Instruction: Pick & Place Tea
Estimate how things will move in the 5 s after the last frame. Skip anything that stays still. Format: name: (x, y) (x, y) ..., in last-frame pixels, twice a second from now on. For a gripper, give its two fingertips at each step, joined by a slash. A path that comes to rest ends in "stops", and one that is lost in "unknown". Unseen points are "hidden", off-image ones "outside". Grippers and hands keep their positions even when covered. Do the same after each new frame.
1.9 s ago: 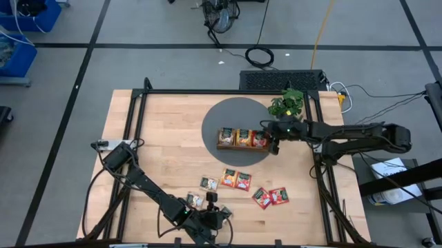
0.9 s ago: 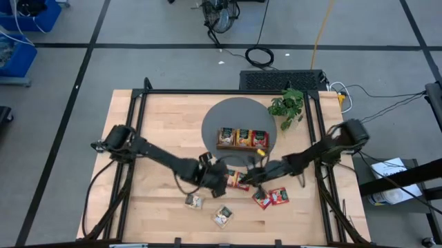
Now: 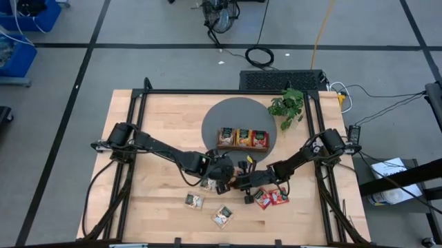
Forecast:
yellow tea packet: (229, 178) (229, 177) (229, 177) (230, 177) (230, 177) hidden hidden hidden hidden (238, 186) (238, 187)
robot's left gripper: (226, 166)/(229, 175) (220, 161)/(226, 169) (222, 165)/(228, 173) (227, 170)/(229, 175) (229, 173)/(229, 173) (230, 181)/(230, 181) (232, 191)/(232, 191) (234, 191)/(234, 191) (236, 190)/(236, 190) stops
robot's right gripper: (231, 185)/(231, 185) (234, 185)/(234, 185) (235, 184)/(235, 184) (235, 185)/(235, 185) (234, 187)/(234, 187) (239, 195)/(238, 190) (243, 193)/(242, 183) (242, 193)/(241, 182) (240, 190)/(239, 179) (237, 189)/(235, 181) (237, 187)/(237, 187)

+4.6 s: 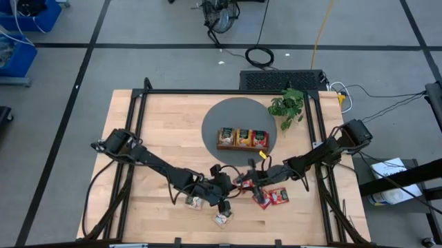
yellow tea packet: (238, 186) (238, 187) (237, 181) (237, 151) (237, 133) (240, 134) stops
robot's left gripper: (237, 187)/(237, 187) (236, 187)/(237, 188) (233, 198)/(233, 205) (228, 206)/(228, 213) (225, 204)/(226, 212) (225, 205)/(226, 212) (213, 188)/(215, 194) (201, 183)/(205, 188) (200, 178)/(205, 183) (196, 176)/(202, 182) (195, 178)/(201, 184)
robot's right gripper: (237, 188)/(236, 183) (237, 187)/(237, 187) (242, 180)/(242, 180) (245, 144)/(245, 144) (244, 135)/(244, 135) (244, 139)/(244, 138) (240, 147)/(240, 139) (232, 187)/(231, 182) (220, 188)/(220, 187) (217, 190)/(217, 189) (212, 190)/(212, 190)

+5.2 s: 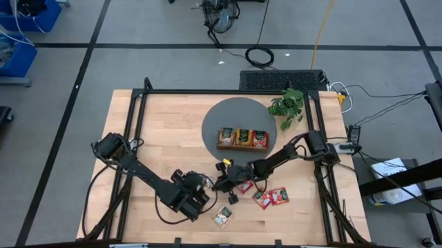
beige tea packet: (209, 183) (208, 182) hidden hidden hidden hidden hidden hidden (233, 180) (234, 179) (240, 183)
robot's left gripper: (194, 177)/(202, 185) (195, 172)/(205, 182) (203, 170)/(211, 181) (204, 172)/(210, 181) (209, 181)/(209, 182) (208, 178)/(208, 179) (219, 180)/(219, 180) (232, 177)/(232, 177) (234, 178)/(234, 178) (235, 178)/(235, 179) (233, 180)/(235, 188)
robot's right gripper: (213, 188)/(213, 188) (221, 186)/(221, 186) (225, 185)/(225, 185) (227, 185)/(227, 185) (227, 185)/(227, 185) (228, 193)/(228, 192) (235, 185)/(235, 173) (238, 185)/(236, 172) (237, 180)/(235, 169) (236, 177)/(236, 176) (245, 179)/(245, 178)

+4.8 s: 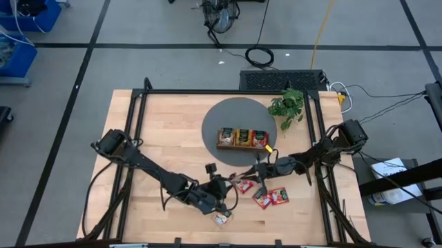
beige tea packet: (235, 178) (247, 189) (244, 192) (242, 188) (240, 184) (234, 184) (232, 184) (233, 182) (234, 181) (243, 178) (245, 183)
robot's left gripper: (234, 179)/(235, 184) (233, 178)/(237, 190) (238, 183)/(240, 198) (240, 182)/(241, 186) (238, 184)/(238, 184) (233, 185)/(233, 185) (231, 183)/(231, 183) (231, 181)/(231, 181) (231, 181)/(231, 181) (224, 176)/(227, 185) (237, 179)/(242, 197)
robot's right gripper: (239, 177)/(239, 177) (251, 190)/(251, 189) (247, 192)/(247, 192) (245, 186)/(245, 186) (244, 181)/(244, 181) (244, 180)/(243, 176) (241, 186)/(239, 175) (237, 184)/(236, 176) (236, 181)/(236, 181) (252, 177)/(252, 177) (256, 186)/(256, 186)

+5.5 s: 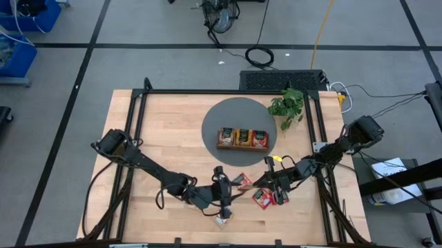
beige tea packet: (247, 187) (237, 187) (227, 187) (228, 187) (229, 185) (228, 183) (227, 183) (226, 183) (225, 183) (221, 181) (221, 153)
robot's left gripper: (243, 185)/(244, 193) (241, 187)/(241, 187) (228, 185)/(228, 185) (227, 186)/(227, 186) (228, 185)/(228, 185) (226, 184)/(226, 184) (222, 182)/(222, 182) (227, 182)/(227, 182) (226, 181)/(226, 181) (218, 178)/(219, 182) (207, 197)/(208, 202)
robot's right gripper: (253, 186)/(253, 186) (252, 186)/(252, 186) (250, 182)/(248, 175) (237, 187)/(236, 178) (235, 188)/(232, 178) (231, 190)/(228, 180) (230, 188)/(228, 179) (229, 187)/(227, 178) (227, 186)/(226, 185) (228, 185)/(228, 185) (225, 153)/(225, 153)

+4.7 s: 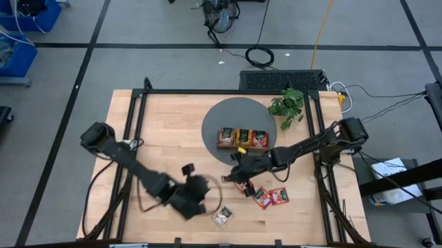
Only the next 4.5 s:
beige tea packet: (219, 180) (222, 134) (225, 135) stops
robot's left gripper: (209, 182)/(211, 188) (211, 199)/(212, 200) (215, 199)/(216, 200) (215, 199)/(216, 200) (215, 200)/(215, 202) (221, 193)/(221, 193) (237, 180)/(240, 184) (231, 177)/(238, 186) stops
robot's right gripper: (227, 180)/(227, 180) (224, 140)/(224, 140) (225, 137)/(225, 137) (224, 141)/(224, 138) (229, 144)/(228, 135) (247, 179)/(247, 178) (244, 192)/(244, 192) (241, 190)/(241, 190) stops

